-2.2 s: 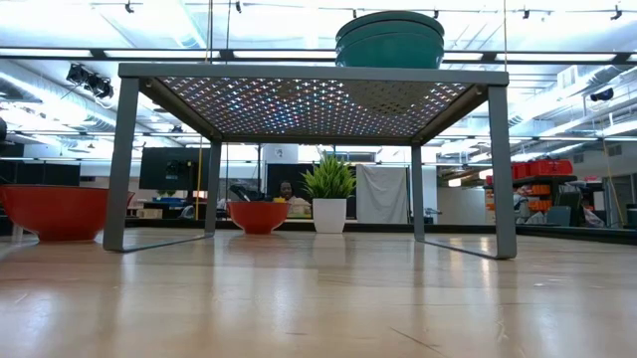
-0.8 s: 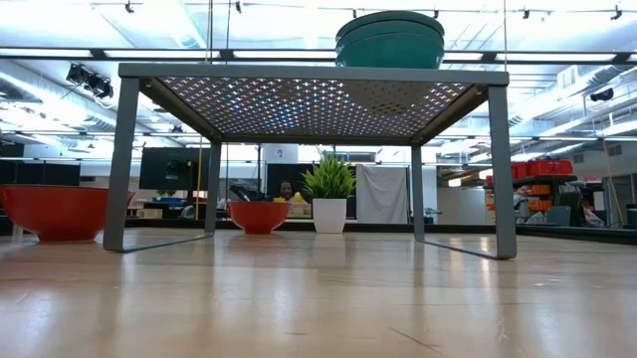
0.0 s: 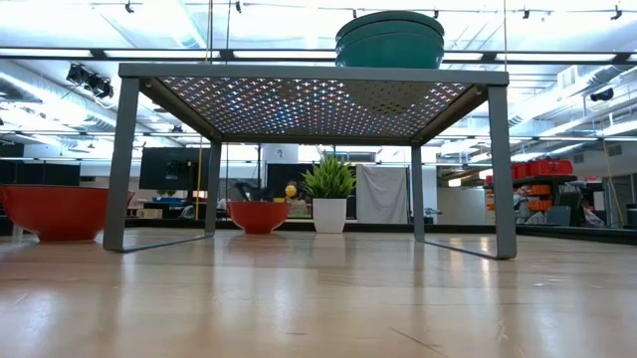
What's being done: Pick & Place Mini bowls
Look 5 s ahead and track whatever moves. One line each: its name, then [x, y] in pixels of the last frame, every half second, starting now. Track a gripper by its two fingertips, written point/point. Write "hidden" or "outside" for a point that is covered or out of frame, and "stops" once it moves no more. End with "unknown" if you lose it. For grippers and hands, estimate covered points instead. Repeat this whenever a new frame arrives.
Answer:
robot's left gripper: outside outside [228, 36]/[229, 35] [236, 72]/[236, 72] [242, 99]/[242, 99] [246, 124]/[246, 124] [234, 153]/[239, 150] [230, 169]/[241, 163] [236, 182]/[246, 176] [238, 205]/[248, 199] [237, 208]/[246, 203]

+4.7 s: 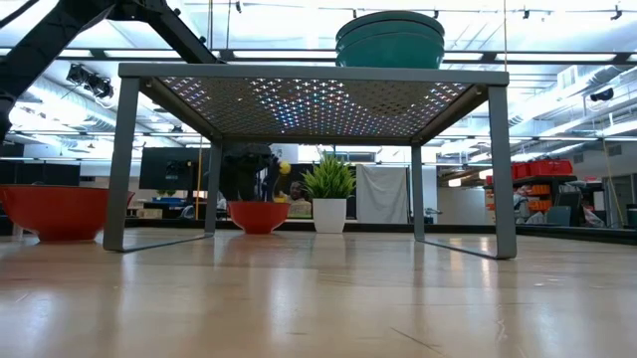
red bowl with patterned interior: [259, 217] [259, 217] [259, 217] [259, 216] [262, 211] [264, 206] [267, 194] [270, 165] [274, 128] [285, 97] [287, 56]
robot's left gripper: [237, 208]/[247, 202] [237, 207]/[245, 204] [237, 207]/[242, 204] [239, 205]/[240, 205] [239, 205]/[240, 205] [244, 198]/[244, 198] [257, 175]/[257, 175] [255, 147]/[256, 147] [259, 113]/[259, 113] [277, 89]/[277, 89] [277, 55]/[277, 55]

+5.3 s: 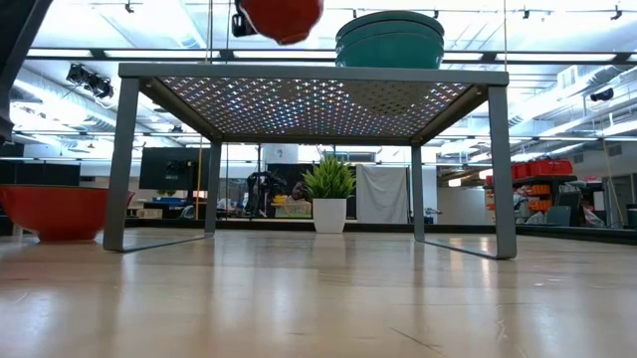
red bowl with patterned interior: [283, 15] [282, 3] [278, 8] [276, 7] [257, 16] [254, 38] [251, 60] [250, 61] [253, 66] [254, 71] [256, 73]
robot's left gripper: [271, 17]/[271, 17] [269, 1]/[269, 1] [267, 9]/[267, 9] [266, 11]/[266, 11] [253, 28]/[253, 27] [246, 46]/[246, 46] [248, 69]/[248, 69] [248, 71]/[248, 71] [253, 78]/[253, 78] [252, 82]/[252, 81] [253, 85]/[253, 80]

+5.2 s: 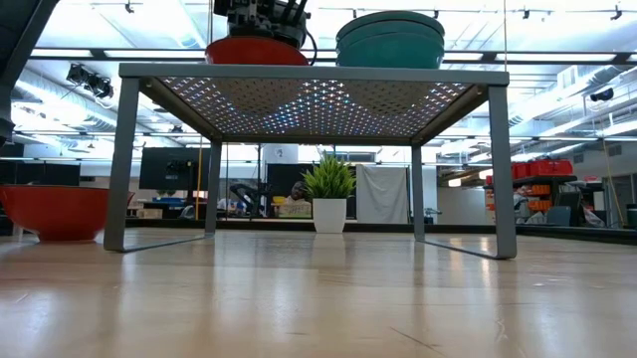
robot's left gripper: [254, 87]/[254, 79] [249, 91]/[250, 78] [233, 76]/[234, 62] [218, 45]/[218, 30] [156, 66]/[155, 51] [146, 120]/[138, 112] [145, 156]/[131, 151] [144, 168]/[132, 163] [132, 166]/[119, 162] [125, 184]/[110, 180] [127, 183]/[113, 179]

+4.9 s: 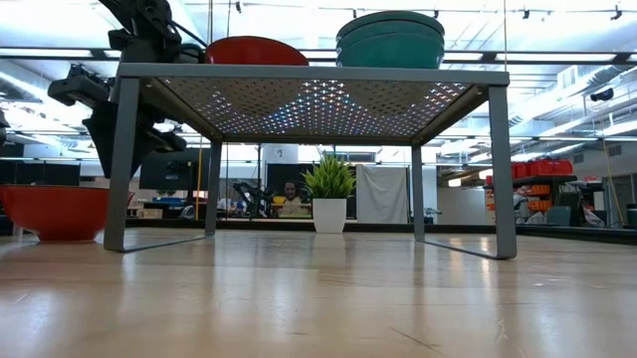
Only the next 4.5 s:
red bowl with patterned interior: [64, 212] [62, 212] [58, 212] [56, 212] [49, 211] [42, 211] [46, 210] [65, 207] [79, 204] [89, 201]
robot's left gripper: [127, 183]/[113, 178] [108, 194]/[94, 190] [102, 200]/[89, 195] [107, 200]/[93, 196] [100, 198]/[98, 198] [96, 197]/[95, 197] [88, 195]/[88, 195] [113, 178]/[112, 178] [112, 175]/[112, 174] [119, 162]/[119, 162]

